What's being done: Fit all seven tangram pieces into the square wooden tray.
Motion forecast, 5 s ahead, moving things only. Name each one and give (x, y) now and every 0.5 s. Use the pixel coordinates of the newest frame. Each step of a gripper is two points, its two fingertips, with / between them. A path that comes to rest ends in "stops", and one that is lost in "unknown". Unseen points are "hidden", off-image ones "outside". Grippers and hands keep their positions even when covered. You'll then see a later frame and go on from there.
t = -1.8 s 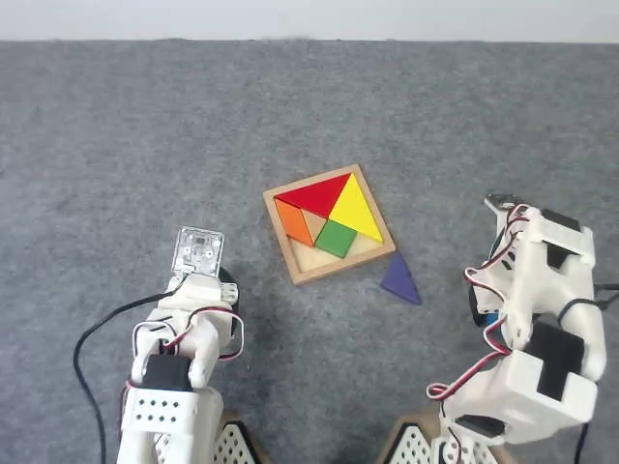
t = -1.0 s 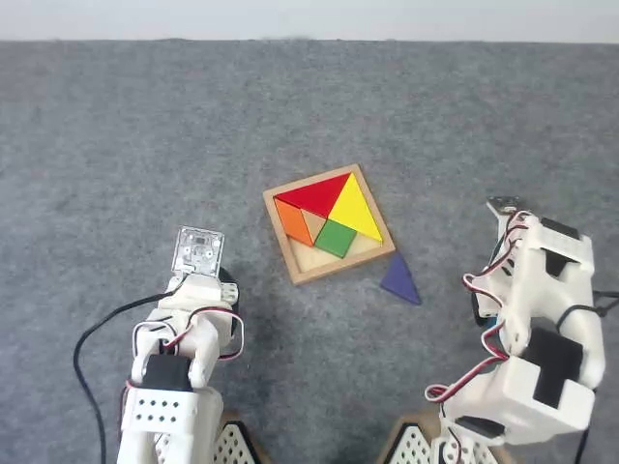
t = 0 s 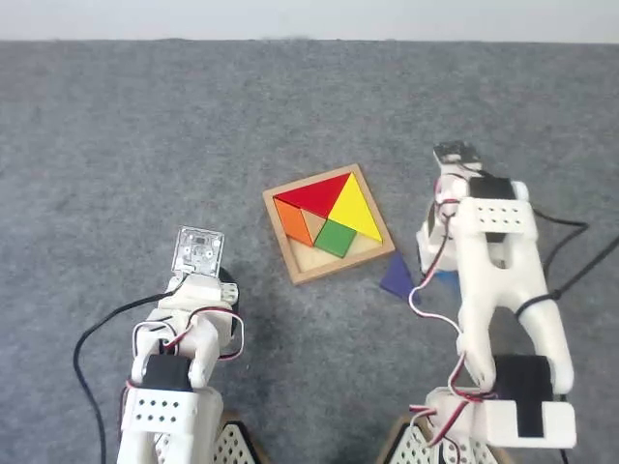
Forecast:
small blue triangle piece: (449, 276) (390, 262) (347, 248) (361, 240) (359, 241) (357, 241) hidden hidden (359, 243) stops
right gripper: (432, 276)/(462, 273) (374, 262)/(403, 256) (332, 247)/(360, 241) (347, 235)/(374, 237) (345, 236)/(372, 237) (343, 237)/(370, 237) (347, 244)/(374, 239) (353, 250)/(380, 241) (347, 246)/(375, 237) (349, 247)/(376, 240) (350, 248)/(378, 241)

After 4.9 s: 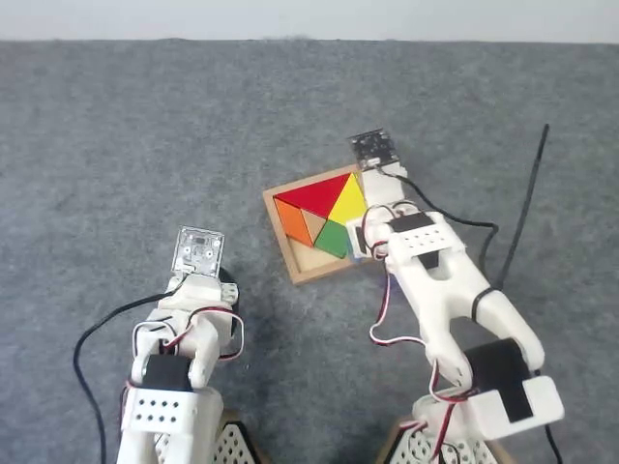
right gripper: (350, 248)/(377, 242) (352, 246)/(379, 241) (353, 257)/(380, 246) (364, 268)/(391, 255) (374, 279)/(403, 264) (385, 290)/(414, 273) (383, 289)/(413, 272) (380, 287)/(412, 272) (379, 281)/(413, 272) (377, 275)/(413, 272) (378, 271)/(415, 273)

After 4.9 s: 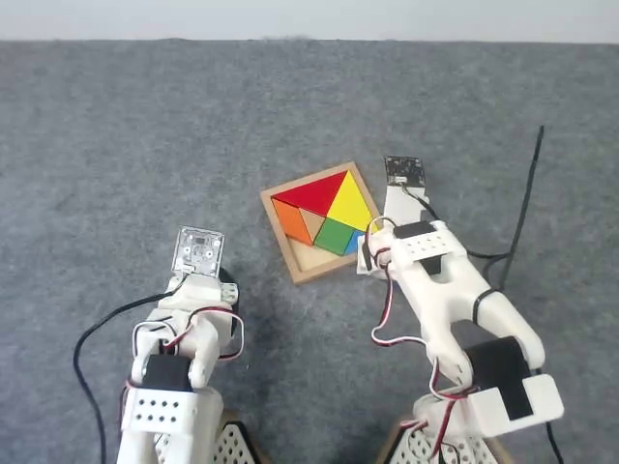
purple triangle piece: hidden (405, 277) hidden hidden hidden hidden hidden hidden hidden (309, 254) (309, 254)
right gripper: (376, 271)/(414, 273) (388, 272)/(417, 273) (387, 274)/(415, 273) (384, 276)/(412, 273) (367, 274)/(394, 266) (336, 268)/(360, 255) (301, 261)/(320, 241) (301, 264)/(318, 242) (302, 259)/(321, 239) (305, 262)/(325, 242) (329, 267)/(349, 249)

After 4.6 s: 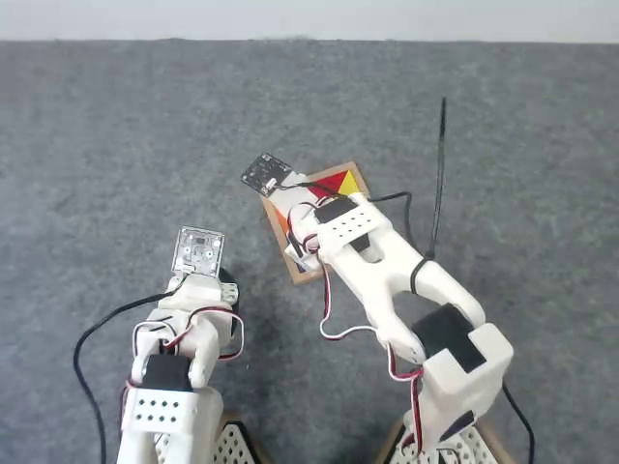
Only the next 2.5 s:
right gripper: (306, 263)/(326, 243) (335, 268)/(355, 251) (364, 274)/(385, 258) (388, 280)/(408, 267) (388, 282)/(405, 273) (394, 294)/(408, 288)

